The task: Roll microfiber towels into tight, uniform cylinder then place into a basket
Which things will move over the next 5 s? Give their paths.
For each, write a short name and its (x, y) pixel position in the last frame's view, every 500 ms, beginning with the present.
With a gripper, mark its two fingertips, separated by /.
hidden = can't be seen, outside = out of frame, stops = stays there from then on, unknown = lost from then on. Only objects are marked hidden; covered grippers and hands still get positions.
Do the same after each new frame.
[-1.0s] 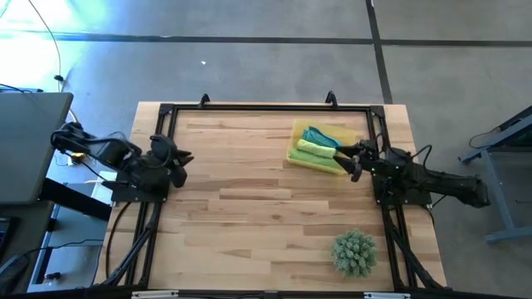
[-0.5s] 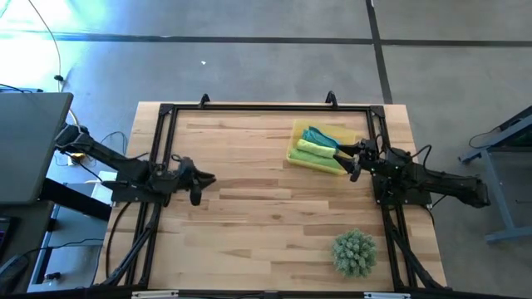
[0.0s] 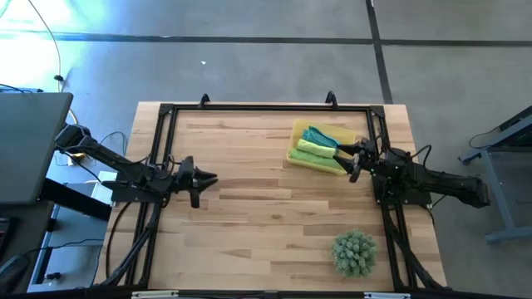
robot's left gripper: (218, 177)/(219, 180) (217, 176)/(218, 179) (214, 170)/(215, 173) (201, 146)/(202, 148) (195, 131)/(196, 133) (187, 120)/(189, 121) stops
robot's right gripper: (333, 156)/(336, 146) (332, 156)/(336, 146) (332, 156)/(336, 146) (333, 156)/(336, 146) (335, 146)/(341, 137) (345, 130)/(353, 124) stops

